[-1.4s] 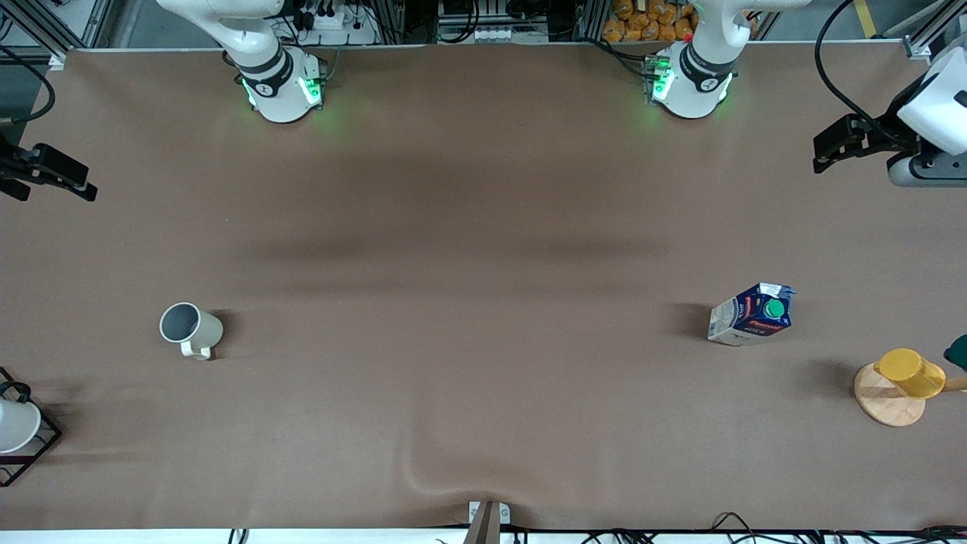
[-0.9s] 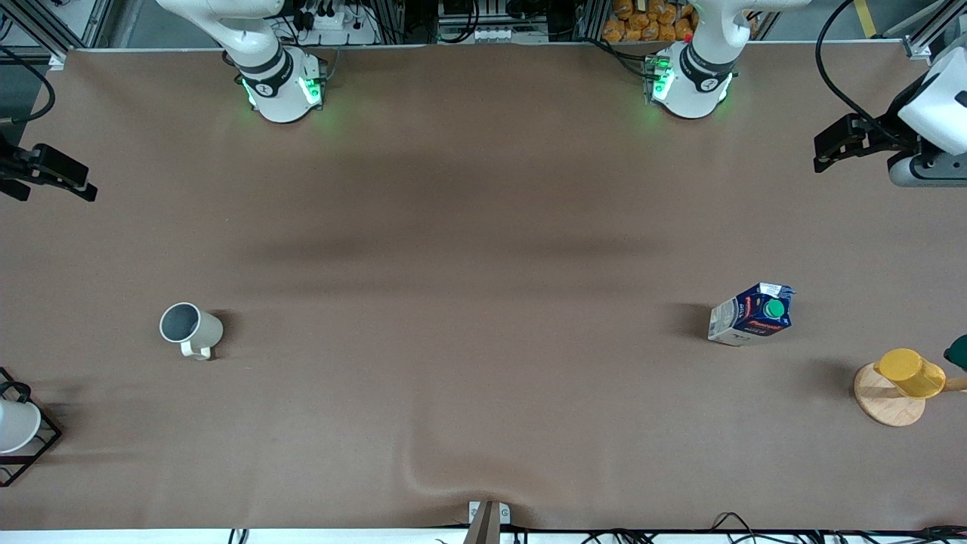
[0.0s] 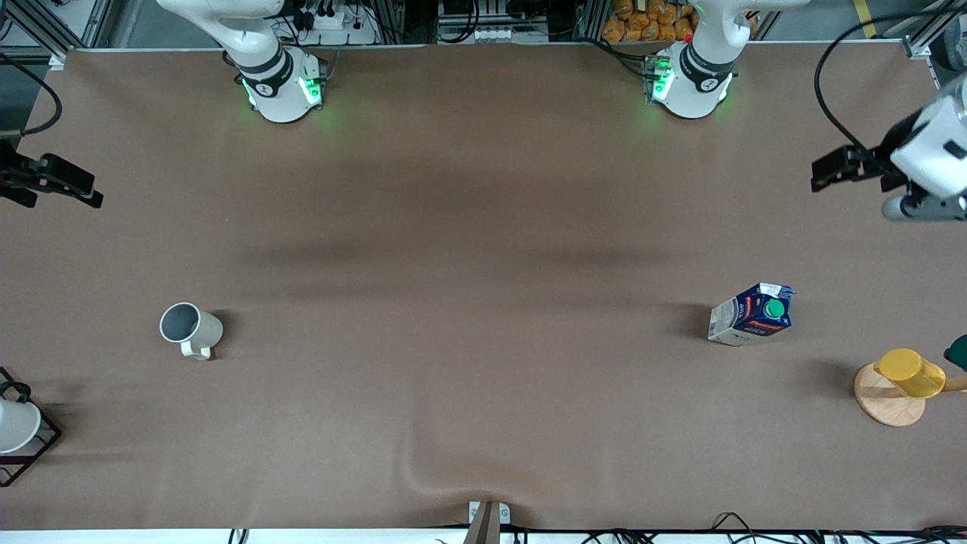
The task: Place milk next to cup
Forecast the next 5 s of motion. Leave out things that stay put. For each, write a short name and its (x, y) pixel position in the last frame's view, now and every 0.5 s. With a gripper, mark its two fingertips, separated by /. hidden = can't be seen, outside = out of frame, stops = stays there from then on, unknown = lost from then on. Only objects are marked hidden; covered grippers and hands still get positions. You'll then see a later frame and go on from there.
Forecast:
grey mug: (190, 329) (190, 329) (190, 329) (190, 329) (190, 334) (226, 340) (320, 337) (407, 314) (468, 297) (476, 297) (484, 296)
blue and white milk carton: (751, 314) (751, 314) (751, 314) (751, 314) (751, 314) (754, 315) (762, 312) (773, 300) (778, 292) (773, 292) (768, 292)
robot's left gripper: (815, 187)/(879, 185) (810, 254)/(866, 250) (779, 289)/(829, 291) (764, 300)/(812, 302) (748, 303)/(793, 306) (749, 307)/(778, 309) (774, 304)/(794, 305) (786, 286)/(810, 288) (782, 285)/(808, 287) stops
robot's right gripper: (38, 203)/(99, 203) (83, 268)/(136, 270) (150, 312)/(193, 313) (186, 325)/(225, 326) (204, 325)/(211, 325) (215, 342)/(217, 342) (349, 343)/(350, 344) (445, 312)/(447, 313) (478, 289)/(480, 289) (489, 295)/(492, 296) (473, 291)/(498, 304)

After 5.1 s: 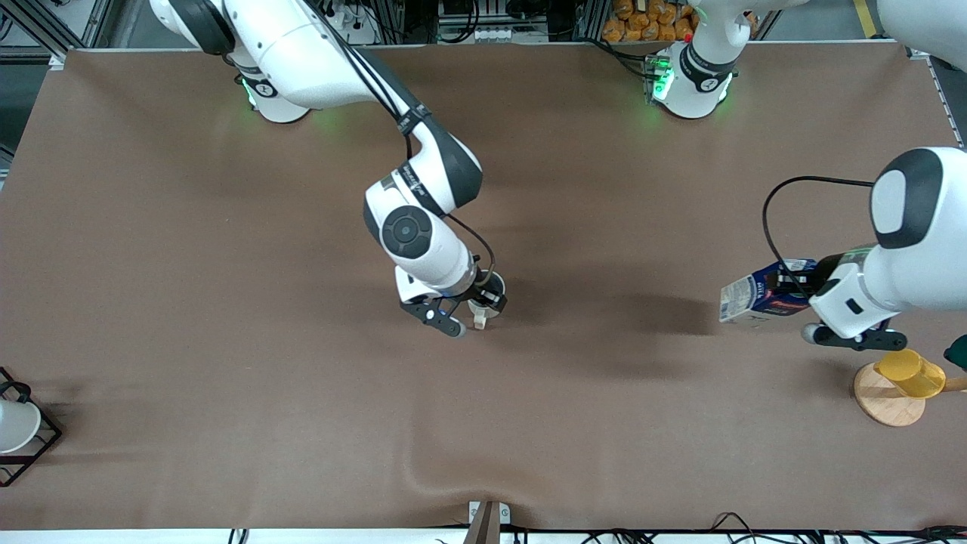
blue and white milk carton: (768, 292) (676, 264) (585, 237) (494, 209) (491, 221) (489, 232) stops
robot's left gripper: (771, 285)/(797, 287) (692, 273)/(718, 271) (582, 222)/(607, 219) (486, 195)/(511, 193) (475, 211)/(498, 208) (484, 223)/(507, 220) (482, 229)/(504, 226) (479, 232)/(503, 230) (466, 234)/(509, 230) (494, 236)/(542, 228) (637, 233)/(692, 218)
robot's right gripper: (468, 291)/(496, 305) (347, 310)/(388, 327) (217, 307)/(265, 313) (85, 286)/(135, 285) (42, 215)/(102, 217) (36, 197)/(98, 199) (36, 195)/(99, 197) (37, 195)/(99, 197) (36, 196)/(99, 198) (27, 199)/(89, 203) (27, 199)/(89, 203)

